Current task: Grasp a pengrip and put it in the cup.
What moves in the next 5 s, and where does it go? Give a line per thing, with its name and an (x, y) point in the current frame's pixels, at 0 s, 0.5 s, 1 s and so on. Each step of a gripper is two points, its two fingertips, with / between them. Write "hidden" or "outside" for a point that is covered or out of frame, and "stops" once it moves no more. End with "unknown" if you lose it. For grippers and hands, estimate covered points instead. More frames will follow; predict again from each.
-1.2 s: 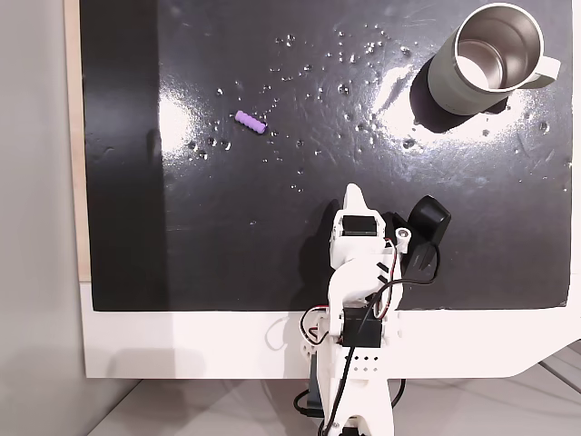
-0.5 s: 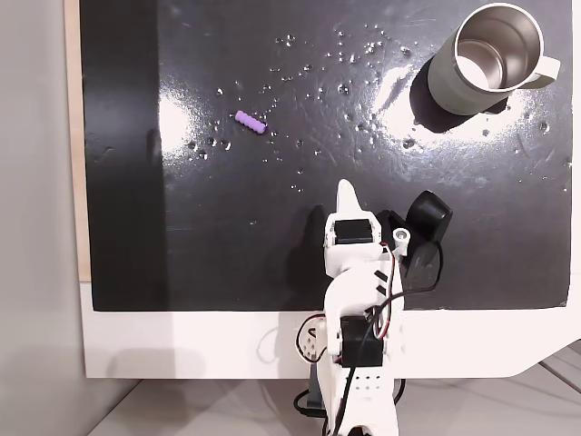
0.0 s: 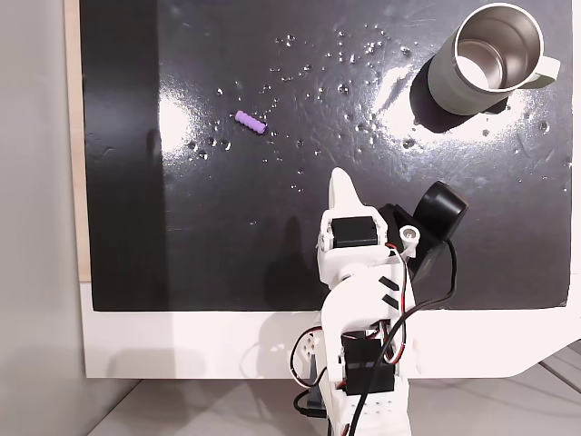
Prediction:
purple pen grip: (251, 122) hidden hidden hidden (251, 122) hidden hidden hidden hidden (430, 87) (489, 69)
gripper: (338, 175)/(338, 175) (286, 150)/(286, 150) (250, 137)/(254, 126) (210, 140)/(223, 113) (228, 143)/(242, 120) (239, 139)/(253, 119) (249, 135)/(250, 133) (244, 133)/(244, 132) (299, 114)/(300, 114) (435, 96)/(436, 95) (484, 72)/(485, 71)

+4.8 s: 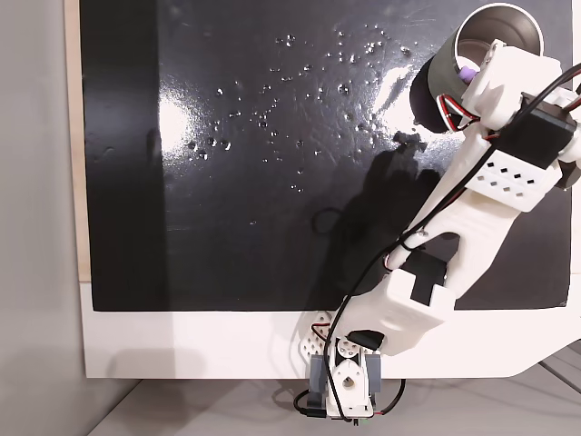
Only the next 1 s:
purple pen grip: (481, 83) (500, 48) (498, 46)
gripper: (479, 86)/(480, 85) (502, 52)/(502, 51) (518, 47)/(548, 6)

